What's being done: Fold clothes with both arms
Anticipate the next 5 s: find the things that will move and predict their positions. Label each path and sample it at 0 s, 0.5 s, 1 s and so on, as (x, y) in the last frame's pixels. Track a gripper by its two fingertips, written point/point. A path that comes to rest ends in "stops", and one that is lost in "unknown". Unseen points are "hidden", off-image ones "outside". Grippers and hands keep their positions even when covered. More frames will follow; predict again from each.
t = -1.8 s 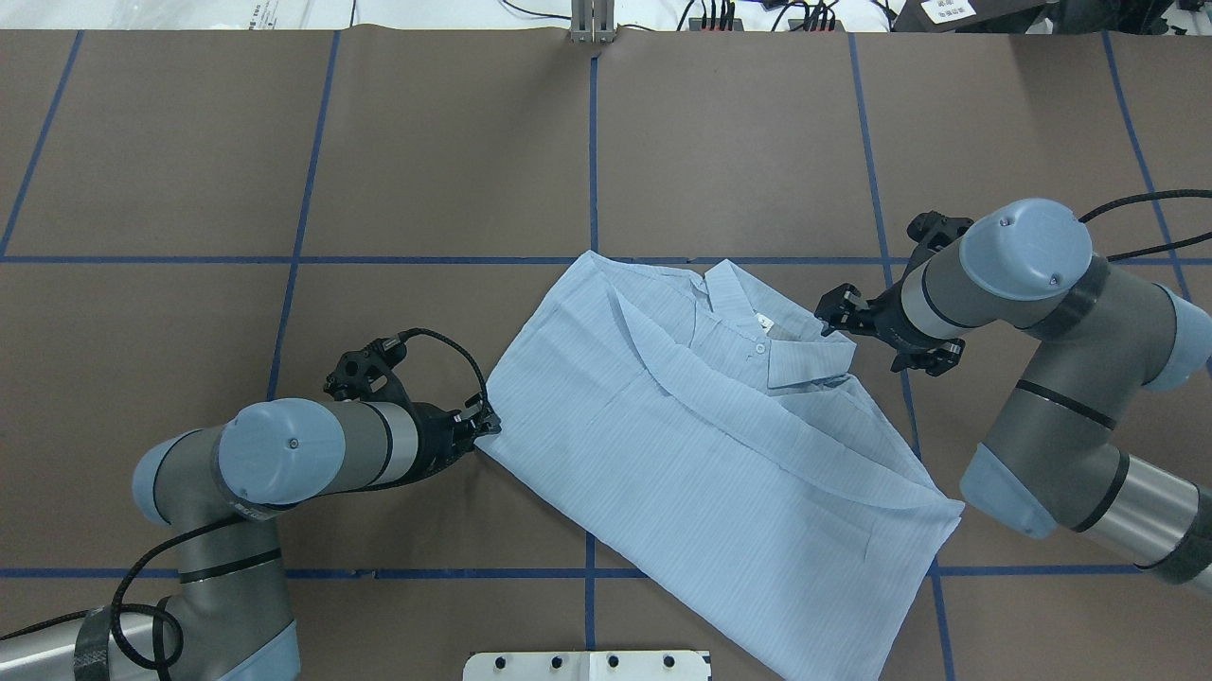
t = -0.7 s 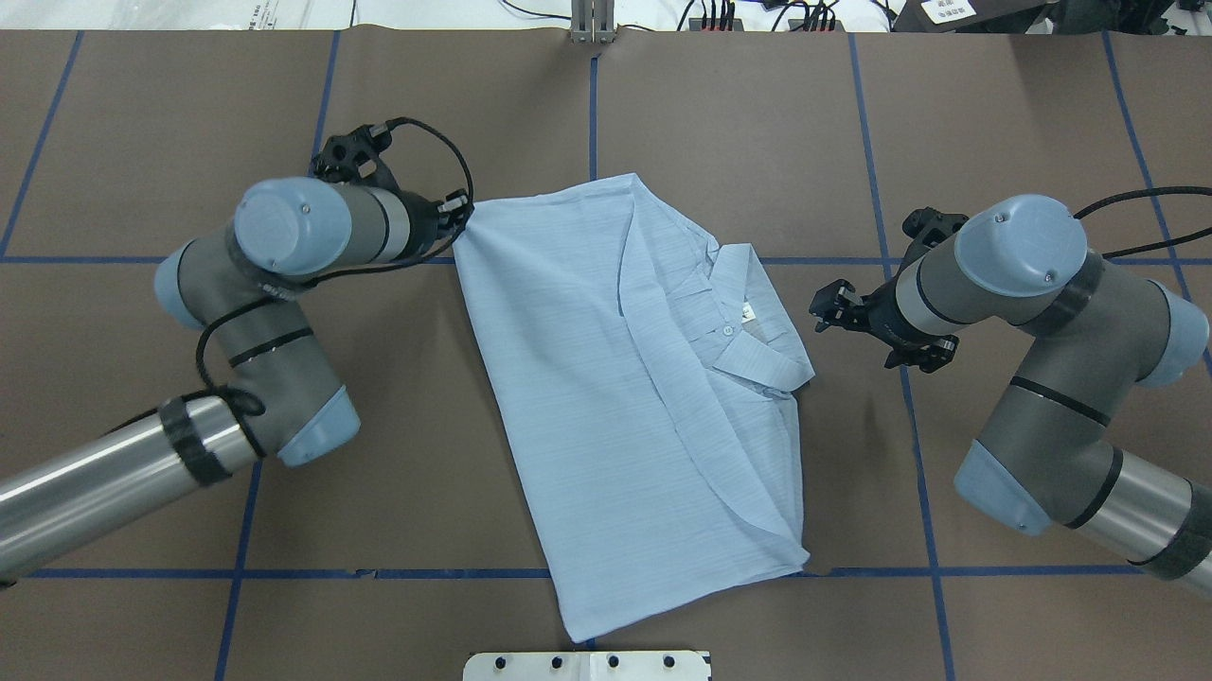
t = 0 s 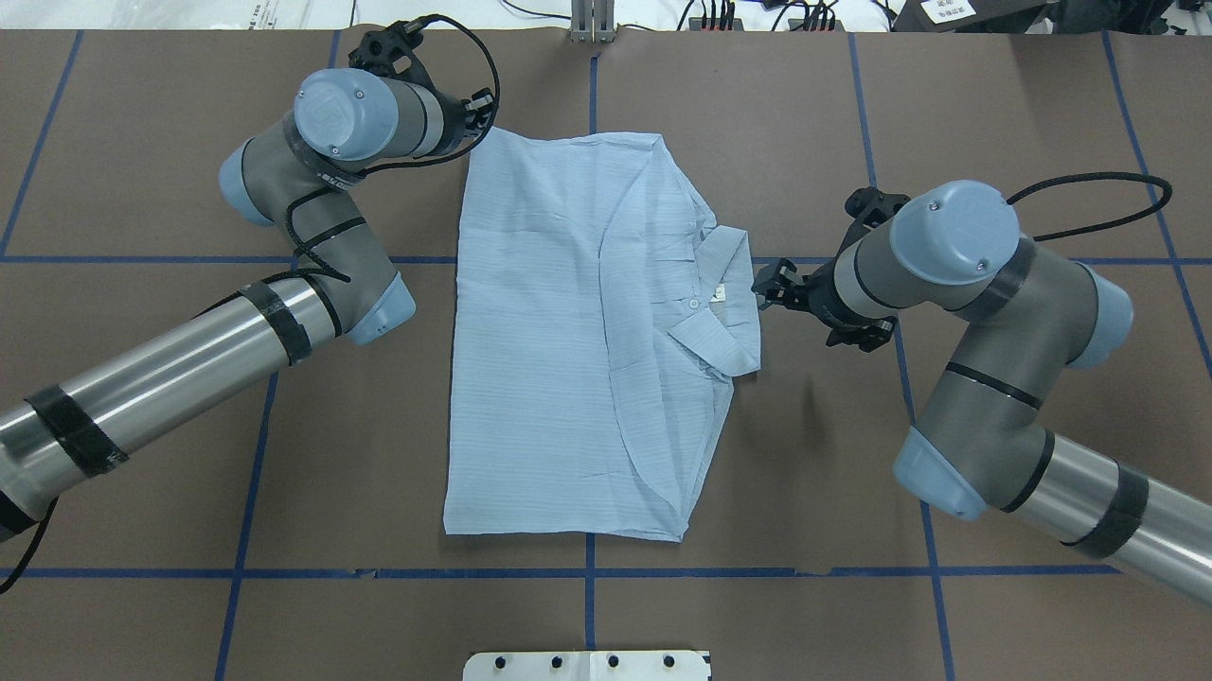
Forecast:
robot's left gripper: (476, 128)/(481, 126) (424, 162)/(463, 141) (385, 177)/(424, 159) (376, 179)/(416, 163) (375, 181)/(415, 164) (375, 181)/(415, 164) (375, 180)/(415, 163) (375, 173)/(415, 156) (372, 169)/(412, 151) (363, 171)/(403, 153) (362, 172)/(402, 154)
robot's right gripper: (760, 305)/(822, 338) (667, 338)/(732, 360) (642, 396)/(709, 378) (632, 452)/(696, 420) (639, 499)/(702, 463) (651, 504)/(713, 466) (694, 494)/(754, 456) (818, 518)/(880, 477) (723, 451)/(785, 414) (661, 415)/(724, 381) (641, 426)/(703, 392)

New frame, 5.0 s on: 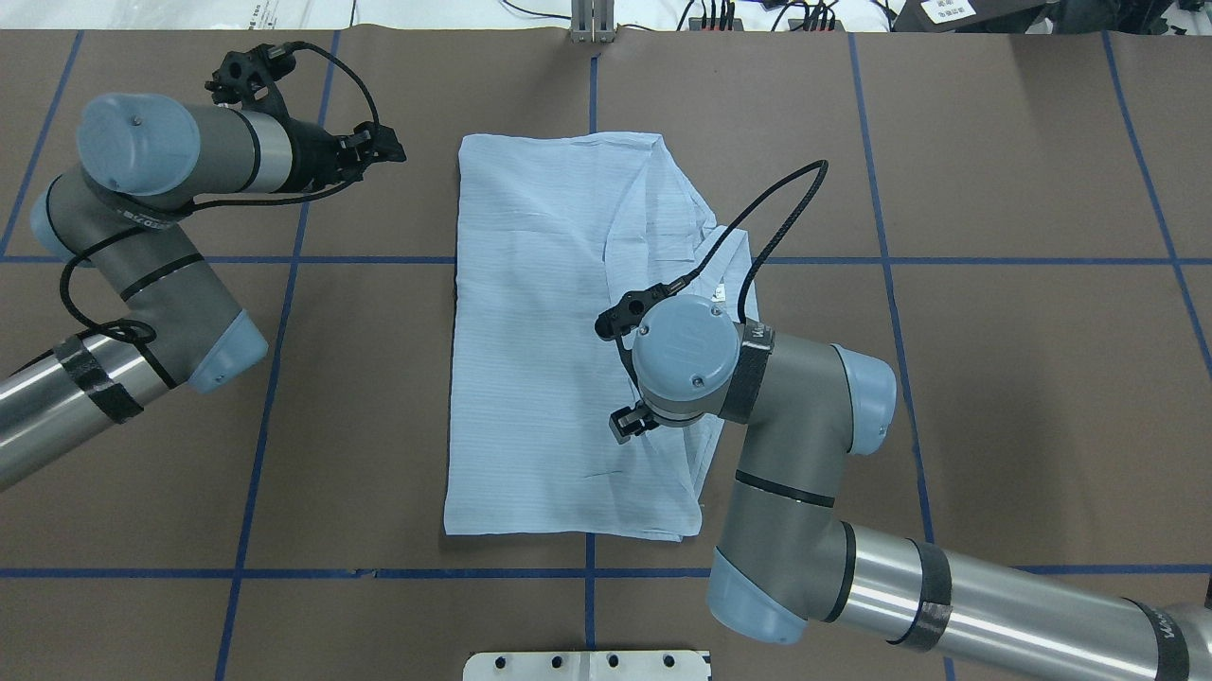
robot's left gripper: (362, 172)/(402, 154) (362, 172)/(402, 154) (362, 172)/(402, 154) (363, 171)/(403, 153) (362, 169)/(402, 151) (339, 188)/(379, 170) stops
robot's right gripper: (641, 427)/(703, 393) (650, 442)/(711, 407) (671, 445)/(732, 409) (722, 446)/(782, 408) (751, 420)/(809, 378) (655, 366)/(715, 327) (626, 353)/(685, 316) (637, 363)/(694, 326) (656, 369)/(713, 331) (744, 354)/(797, 311) (792, 353)/(850, 309)

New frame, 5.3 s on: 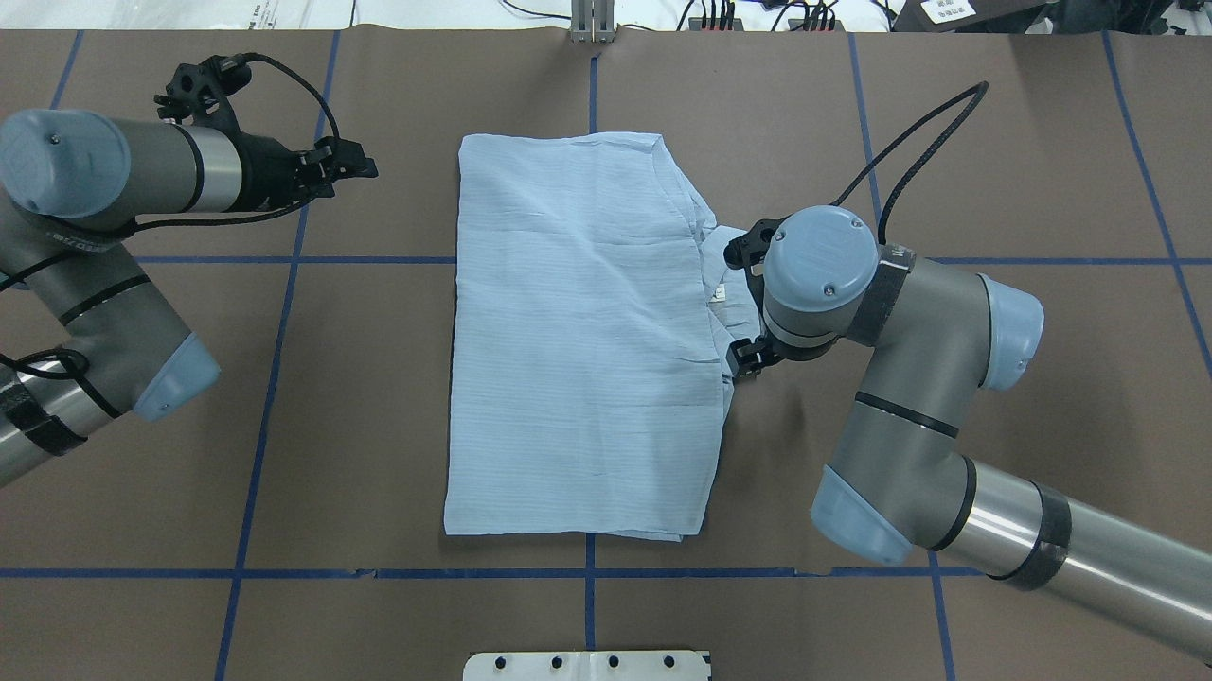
robot's left gripper: (334, 187)/(374, 169) (331, 189)/(371, 171) (326, 192)/(366, 174) (327, 193)/(367, 174) (327, 193)/(367, 174) (327, 192)/(367, 174) (324, 193)/(364, 175) (322, 188)/(361, 168) (320, 193)/(359, 171) (341, 275)/(378, 247) (404, 427)/(443, 393)
robot's right gripper: (754, 369)/(822, 343) (645, 433)/(712, 464) (632, 458)/(680, 511) (632, 466)/(675, 527) (640, 486)/(683, 547) (647, 501)/(686, 556) (654, 512)/(677, 547) (657, 506)/(673, 530) (664, 517)/(664, 517) stops

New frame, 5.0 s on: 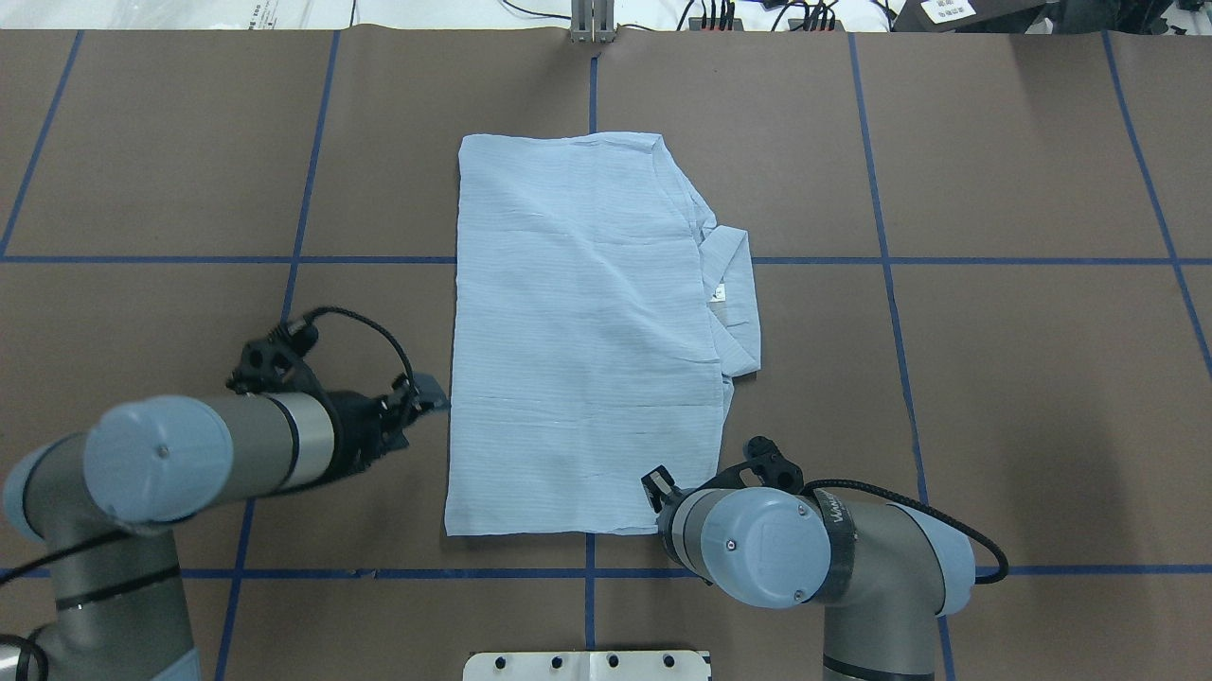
light blue shirt: (589, 335) (589, 335) (589, 335) (589, 335) (589, 335) (593, 342) (595, 327) (597, 304) (596, 285) (595, 267) (594, 258)
robot's left gripper: (405, 430)/(444, 397) (430, 508)/(469, 475) (433, 516)/(471, 485) (440, 528)/(472, 501) (456, 526)/(462, 522) (468, 524)/(468, 524) (475, 519)/(475, 519) (483, 396)/(483, 396) (476, 261)/(476, 261) (472, 192)/(472, 192) (469, 174)/(469, 174)
robot's right gripper: (666, 519)/(666, 520) (663, 521)/(664, 522) (663, 523)/(663, 523) (664, 524)/(664, 525) (664, 525)/(665, 526) (664, 531)/(664, 532) (692, 509)/(693, 509) (696, 393)/(696, 394) (677, 275)/(677, 275) (648, 190)/(648, 191) (654, 170)/(654, 171)

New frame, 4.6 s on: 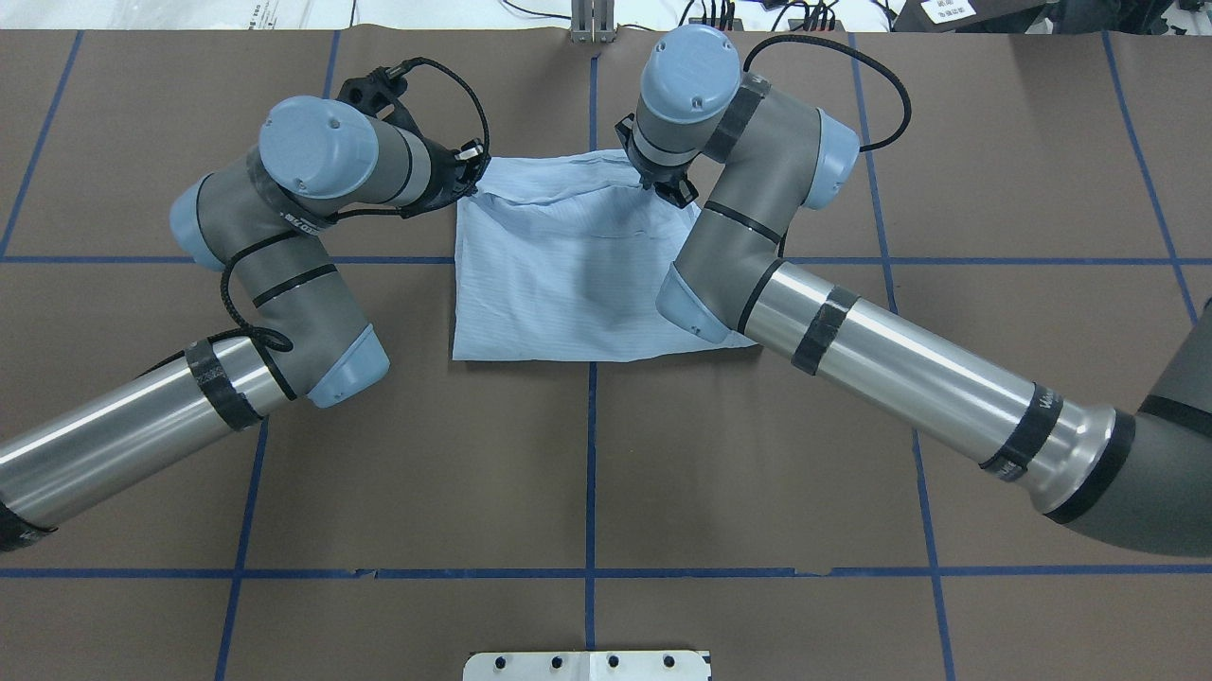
robot's left gripper: (471, 186)/(471, 186) (470, 173)/(471, 173) (470, 172)/(470, 172) (441, 159)/(470, 143) (392, 154)/(425, 143) (249, 147)/(286, 151) (23, 137)/(65, 155) outside outside outside outside
robot's right gripper: (648, 183)/(649, 183) (655, 171)/(655, 171) (654, 170)/(655, 171) (656, 139)/(690, 169) (747, 118)/(802, 148) (937, 123)/(1001, 128) (1136, 135)/(1201, 127) (1181, 184)/outside (1173, 172)/outside (1192, 169)/outside (1186, 184)/outside

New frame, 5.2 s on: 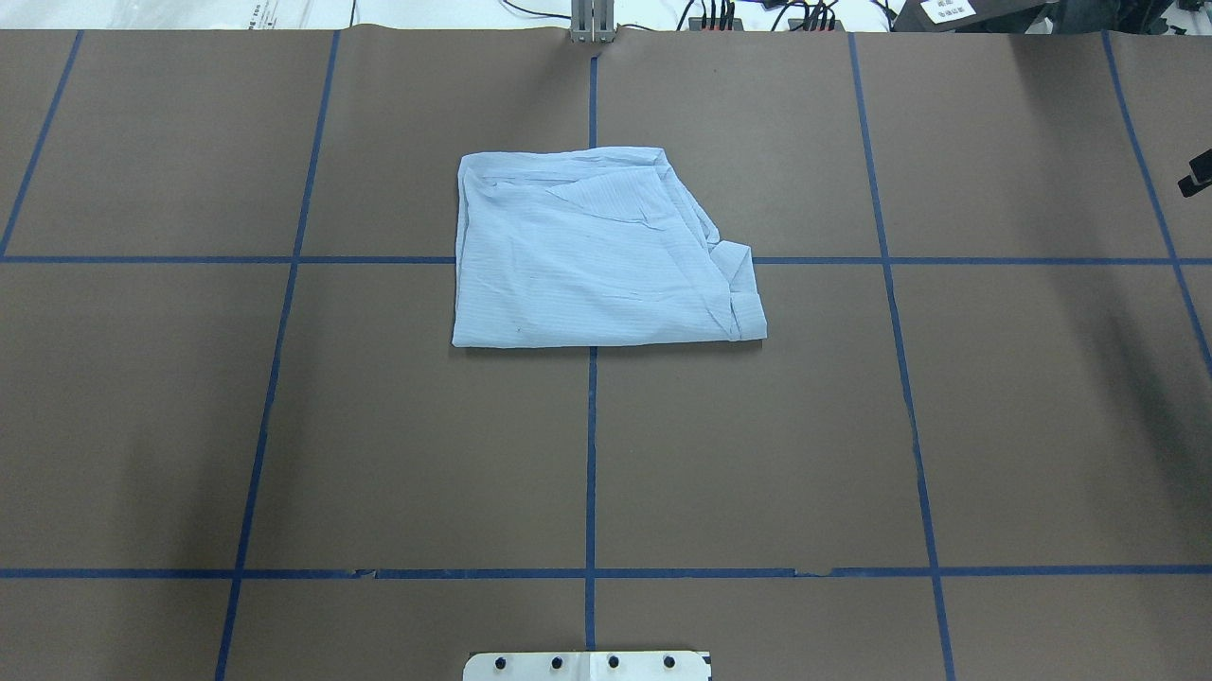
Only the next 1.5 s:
robot's right gripper: (1185, 190)/outside (1197, 192)/outside outside outside

